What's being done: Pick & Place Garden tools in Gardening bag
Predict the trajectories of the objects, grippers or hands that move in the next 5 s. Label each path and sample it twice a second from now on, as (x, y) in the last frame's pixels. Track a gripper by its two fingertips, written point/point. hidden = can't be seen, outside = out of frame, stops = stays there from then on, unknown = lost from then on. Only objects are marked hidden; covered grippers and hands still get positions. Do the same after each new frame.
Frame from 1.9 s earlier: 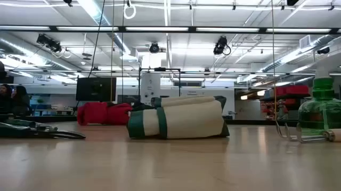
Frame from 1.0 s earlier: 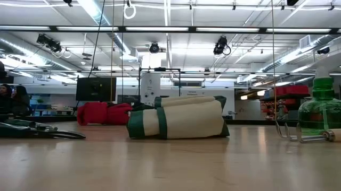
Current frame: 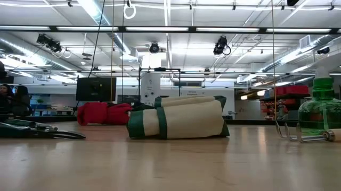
robot's right gripper: outside outside outside outside (156, 34)/(157, 35) (161, 70)/(162, 71) (157, 95)/(158, 96) (155, 97)/(159, 99) (150, 111)/(155, 113) (148, 113)/(152, 114) (160, 108)/(165, 109)

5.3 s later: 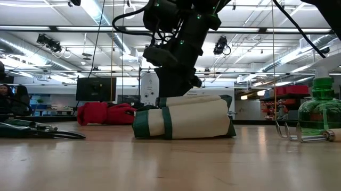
beige and green gardening bag: (185, 118) (186, 118) (192, 118) (195, 119) (177, 106) (154, 90) (138, 81) (147, 83) stops
robot's left gripper: outside outside outside outside outside outside outside outside outside (102, 22)/(98, 21) (103, 50)/(99, 51)
robot's right gripper: (160, 109)/(165, 110) (156, 119)/(161, 120) (158, 120)/(160, 120) (159, 118)/(159, 119) (153, 81)/(153, 81) (153, 50)/(153, 50) (156, 32)/(156, 32) (160, 36)/(160, 36) stops

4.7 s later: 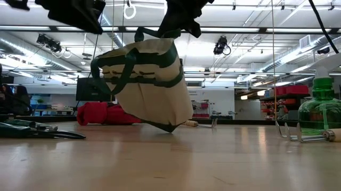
beige and green gardening bag: (146, 83) (143, 82) (143, 82) (141, 82) (141, 82) (142, 82) (140, 83) (138, 85) (136, 86) (142, 69) (139, 74)
robot's left gripper: (101, 35)/(98, 35) (108, 50)/(104, 53) (111, 48)/(98, 55) (122, 64)/(112, 73) (127, 78)/(118, 87) (125, 81)/(114, 90) (118, 87)/(115, 89) (108, 91)/(107, 92) (97, 93)/(96, 93) (100, 60)/(100, 60) (91, 65)/(91, 65)
robot's right gripper: (159, 36)/(159, 36) (158, 35)/(158, 35) (157, 34)/(157, 34) (156, 33)/(156, 33) (156, 33)/(156, 33) (156, 33)/(156, 33) (158, 36)/(158, 36) (167, 50)/(167, 50) (174, 58)/(174, 58) (178, 63)/(178, 63) (180, 65)/(180, 65)

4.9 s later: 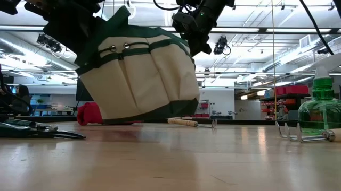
beige and green gardening bag: (139, 73) (141, 76) (141, 86) stops
robot's left gripper: (93, 66)/(93, 65) (103, 68)/(100, 67) (114, 66)/(110, 65) (126, 64)/(114, 62) (138, 50)/(127, 47) (130, 36)/(122, 36) (107, 37)/(102, 38) (93, 38)/(92, 39) (90, 67)/(92, 67) (94, 87)/(99, 85) (102, 102)/(108, 101)
robot's right gripper: (180, 65)/(180, 65) (181, 65)/(181, 65) (181, 64)/(183, 65) (180, 61)/(183, 65) (180, 62)/(183, 65) (180, 61)/(182, 65) (185, 64)/(188, 68) (187, 65)/(189, 68) stops

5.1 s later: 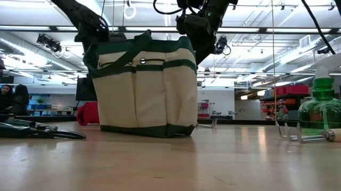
red and black gardening gloves: (112, 114) (111, 114) (111, 114) (113, 107) (123, 75) (133, 36) (131, 15) (126, 7) (134, 8) (146, 14) (148, 14)
robot's left gripper: (102, 105)/(108, 104) (103, 112)/(108, 111) (103, 115)/(105, 115) (104, 111)/(104, 111) (113, 74)/(114, 74) (122, 38)/(122, 37) (125, 18)/(125, 17) outside (129, 6)/(129, 5) (136, 27)/(136, 26) (137, 27)/(136, 26)

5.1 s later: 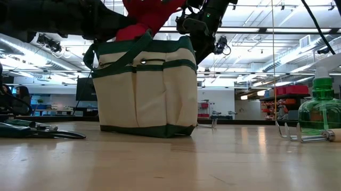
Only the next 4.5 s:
red and black gardening gloves: (148, 13) (164, 13) (180, 20) (182, 19) (184, 21) (193, 31) (194, 29) (192, 27) (189, 25) (184, 24)
robot's left gripper: (137, 25)/(137, 24) (150, 27)/(150, 27) (164, 36)/(164, 36) (164, 36)/(164, 34) (164, 37)/(164, 35) (164, 37)/(164, 33) (163, 39)/(164, 31) (162, 43)/(163, 36) (156, 42)/(157, 33) (152, 40)/(151, 30)

